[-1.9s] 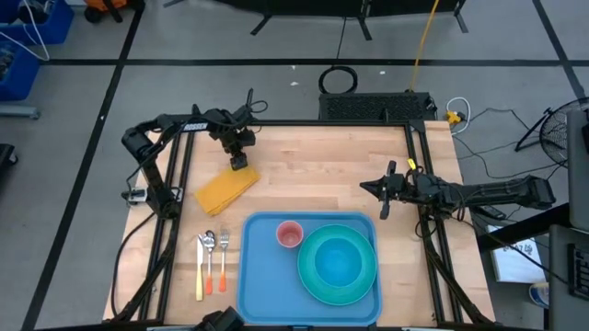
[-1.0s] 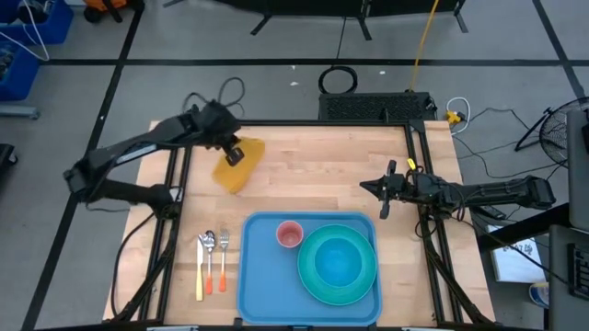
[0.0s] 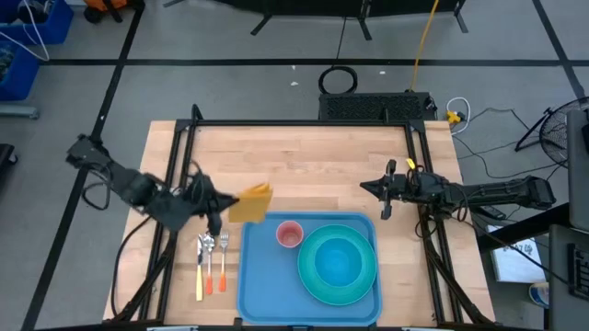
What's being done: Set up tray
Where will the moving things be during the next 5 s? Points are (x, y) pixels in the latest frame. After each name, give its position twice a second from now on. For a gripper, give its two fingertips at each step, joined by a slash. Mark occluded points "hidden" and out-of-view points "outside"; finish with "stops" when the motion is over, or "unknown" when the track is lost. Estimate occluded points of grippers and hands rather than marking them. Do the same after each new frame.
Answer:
yellow napkin: (250, 203) (266, 257) (278, 294) (268, 283) (267, 273) (264, 266) stops
robot's left gripper: (241, 199)/(241, 199) (252, 253)/(252, 253) (265, 296)/(265, 296) (257, 270)/(257, 270) (256, 246)/(256, 246) (258, 236)/(259, 238) (253, 230)/(257, 237) (270, 259)/(271, 270) (284, 293)/(284, 294) (280, 293)/(280, 293) (259, 273)/(260, 278)

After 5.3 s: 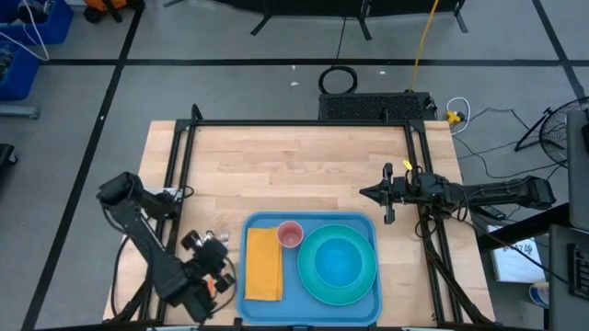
orange-handled fork: (223, 261) (223, 261) (223, 261) (223, 261) (223, 261) (224, 260) (237, 260) (263, 263) (269, 263) stops
robot's left gripper: (223, 246)/(226, 250) (218, 250)/(223, 253) (220, 250)/(233, 256) (218, 250)/(231, 256) (222, 254)/(228, 257) (228, 252)/(229, 252) (240, 253)/(241, 254) (268, 261)/(268, 261) (271, 257)/(271, 257) stops

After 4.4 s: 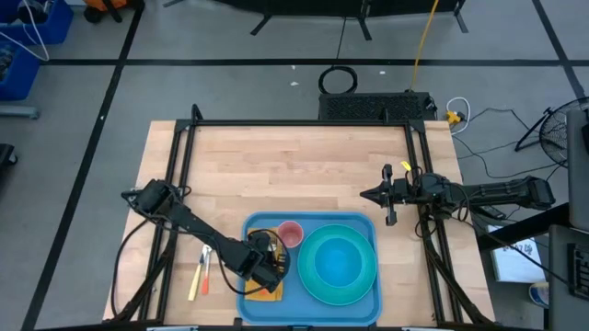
orange-handled spoon: (207, 262) (207, 262) (207, 262) (207, 262) (207, 262) (207, 262) (207, 262) (207, 262) (212, 262) (218, 261) (229, 261)
robot's left gripper: (270, 258)/(271, 258) (268, 257)/(274, 259) (238, 259)/(247, 263) (198, 263)/(208, 266) (198, 253)/(213, 258) (207, 253)/(215, 256) (206, 255)/(214, 258) (205, 257)/(213, 260) (213, 260)/(215, 260) (211, 256)/(211, 256) (258, 260)/(258, 260)

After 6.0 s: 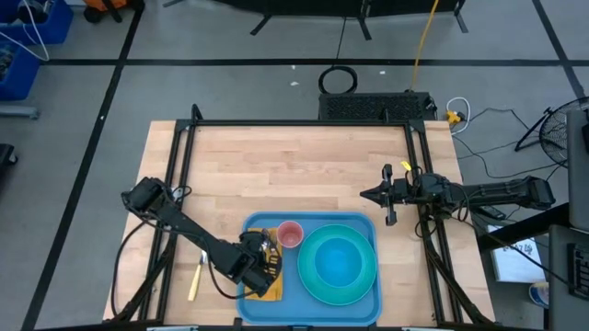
robot's left gripper: (262, 257)/(263, 257) (262, 260)/(262, 260) (263, 261)/(265, 261) (262, 259)/(264, 260) (268, 258)/(270, 259) (275, 247)/(276, 248) (274, 240)/(274, 240) (277, 242)/(277, 243) (269, 252)/(269, 252) (255, 270)/(255, 270) (252, 272)/(252, 272)

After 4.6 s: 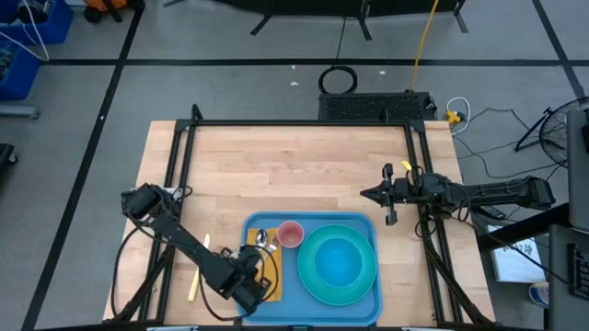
yellow napkin: (264, 265) (265, 266) (265, 267) (265, 267) (266, 267) (266, 267) (269, 268) (273, 270) stops
robot's left gripper: (253, 269)/(253, 269) (252, 273)/(252, 274) (257, 279)/(258, 279) (262, 267)/(265, 269) (266, 253)/(273, 260) (266, 255)/(271, 261) (266, 256)/(270, 262) (270, 259)/(271, 260) (273, 259)/(275, 260) (273, 262)/(273, 262) (267, 271)/(271, 277)

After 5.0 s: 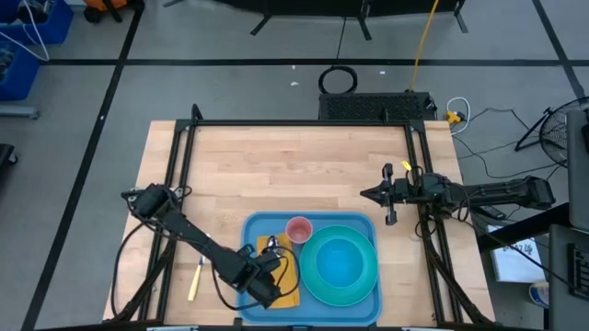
orange-handled spoon: (261, 267) (261, 267) (261, 267) (260, 267) (261, 267) (261, 267) (261, 267) (273, 268) stops
robot's left gripper: (267, 271)/(271, 277) (267, 270)/(269, 276) (267, 269)/(270, 274) (266, 270)/(268, 275) (266, 270)/(268, 275) (267, 272)/(267, 273) (263, 268)/(264, 268) (276, 271)/(276, 271) (282, 278)/(282, 278) (272, 278)/(272, 278) (282, 270)/(282, 270)

